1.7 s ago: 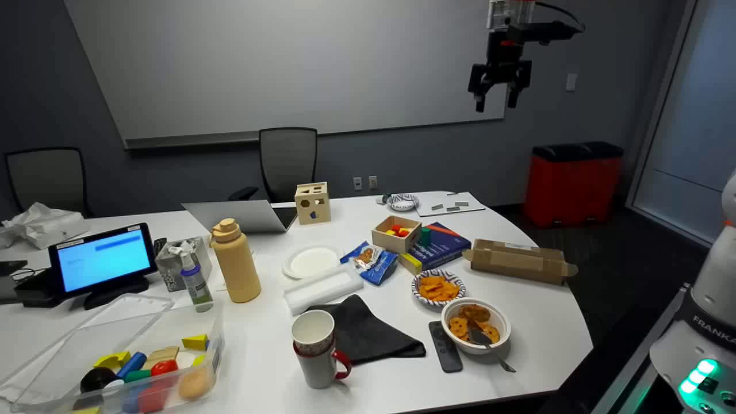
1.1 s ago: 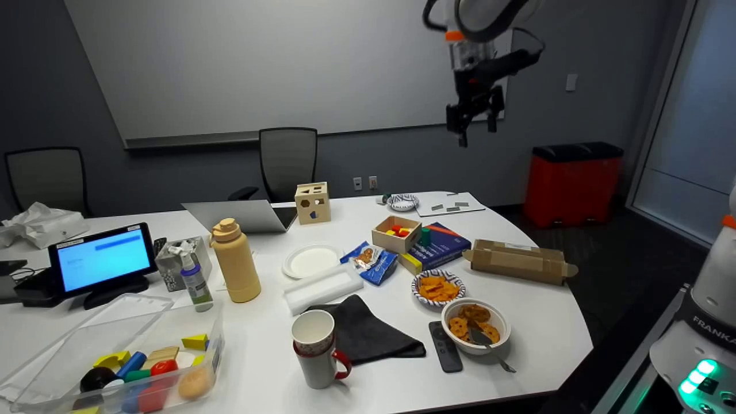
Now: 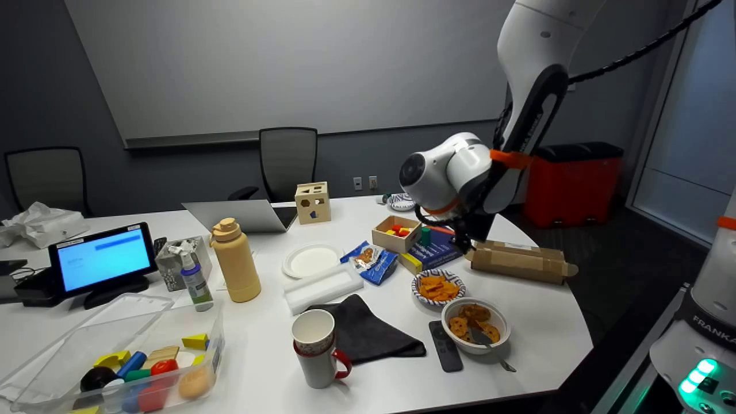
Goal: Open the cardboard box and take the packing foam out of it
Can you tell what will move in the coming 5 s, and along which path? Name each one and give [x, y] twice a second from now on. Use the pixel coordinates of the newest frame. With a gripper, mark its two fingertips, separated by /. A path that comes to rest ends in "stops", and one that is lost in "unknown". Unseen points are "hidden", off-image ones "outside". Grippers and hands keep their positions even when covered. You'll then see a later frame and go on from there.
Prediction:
gripper: [484, 219]/[473, 247] [491, 237]/[483, 265] [495, 245]/[490, 273] [494, 247]/[491, 275] [496, 248]/[494, 269] [490, 251]/[489, 266] [487, 250]/[485, 265] [486, 243]/[483, 257] [502, 236]/[500, 249] [505, 227]/[502, 239] [512, 218]/[507, 230]

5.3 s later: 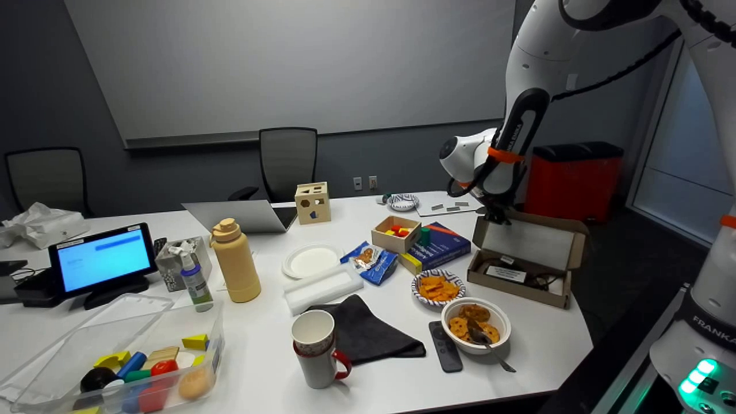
brown cardboard box: [527, 259] [526, 260] [525, 262] [524, 265] [525, 262] [526, 260] [526, 260] [525, 260] [521, 258] [504, 254] [500, 253]
white packing foam: [528, 243] [525, 247] [524, 251] [523, 253] [523, 251] [523, 250] [523, 250] [522, 250] [519, 250] [503, 245] [499, 244]
black power adapter with white label: [509, 275] [509, 275] [509, 275] [509, 275] [509, 275] [509, 275] [509, 275] [509, 275] [504, 274] [494, 270] [492, 269]
gripper: [515, 211]/[509, 223] [520, 207]/[514, 220] [527, 219]/[521, 231] [532, 228]/[524, 239] [518, 215]/[506, 230] [504, 208]/[487, 230] [504, 227]/[488, 250] [500, 237]/[483, 258] [495, 236]/[478, 256] [481, 239]/[463, 258] [480, 241]/[462, 260]

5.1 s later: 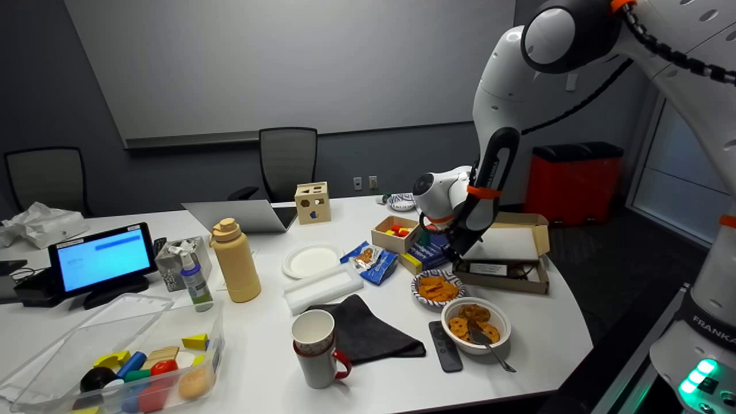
gripper: [479, 240]/[462, 260] [479, 238]/[464, 259] [483, 235]/[472, 257] [490, 235]/[482, 259] [482, 239]/[473, 263] [481, 238]/[471, 260] [483, 233]/[477, 257] [483, 237]/[481, 261] [480, 235]/[479, 259] [479, 244]/[478, 257] [477, 243]/[476, 246]

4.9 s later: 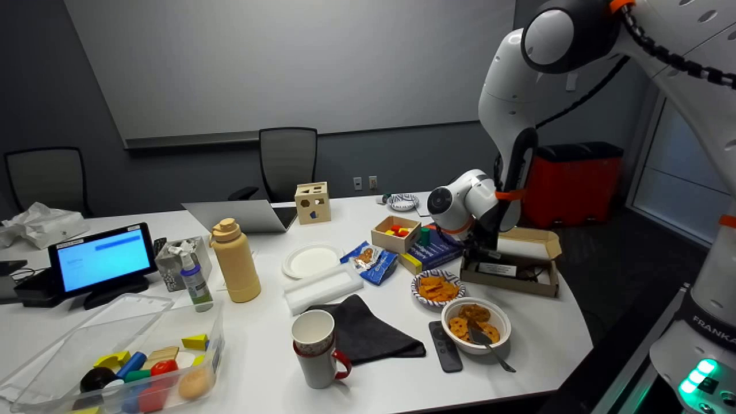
white packing foam: [509, 246] [508, 237] [502, 224] [485, 212] [463, 216] [438, 231] [414, 246] [409, 258] [406, 265] stops
gripper: [478, 244]/[477, 248] [474, 235]/[473, 238] [473, 209]/[472, 212] [452, 195]/[451, 198] [436, 196]/[435, 199] [400, 219]/[399, 222] [383, 236]/[382, 240] [380, 226]/[378, 246] [421, 188]/[411, 214] [477, 211]/[461, 232] [494, 240]/[475, 255]

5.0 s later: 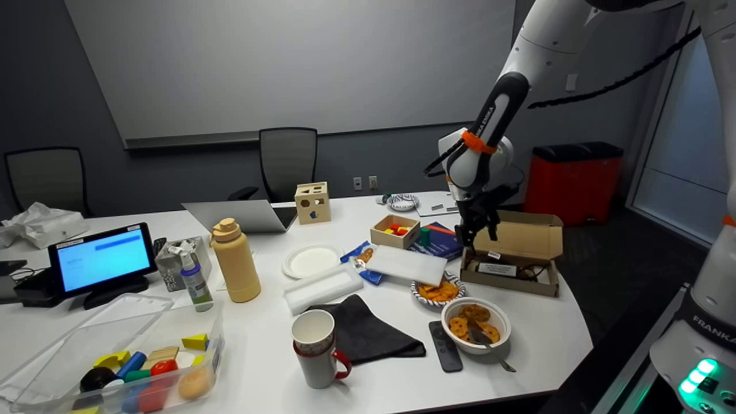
brown cardboard box: [511, 253] [511, 253] [511, 253] [511, 253] [511, 253] [512, 254] [534, 262] [540, 265] stops
black power adapter with white label: [500, 270] [500, 270] [500, 270] [501, 271] [501, 271] [502, 272] [515, 276] stops
gripper: [494, 240]/[475, 255] [506, 246]/[485, 258] [505, 255]/[483, 266] [500, 255]/[478, 265] [495, 263]/[474, 272] [501, 266]/[478, 276] [512, 270]/[496, 279] [510, 270]/[498, 279] [505, 264]/[493, 274] [496, 242]/[481, 252] [515, 235]/[494, 253]

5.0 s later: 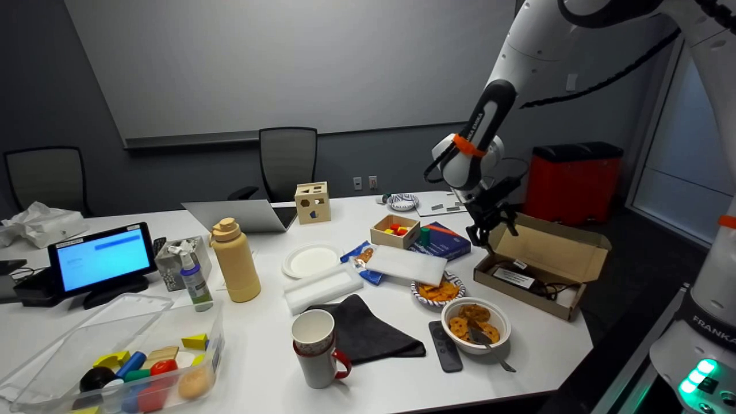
gripper: [515, 235]/[494, 253] [536, 226]/[511, 246] [533, 232]/[507, 250] [541, 243]/[510, 254] [527, 250]/[496, 253] [524, 268]/[492, 267] [528, 276]/[497, 271] [528, 279]/[499, 274] [512, 275]/[499, 272] [508, 274]/[502, 272] [520, 263]/[514, 263]

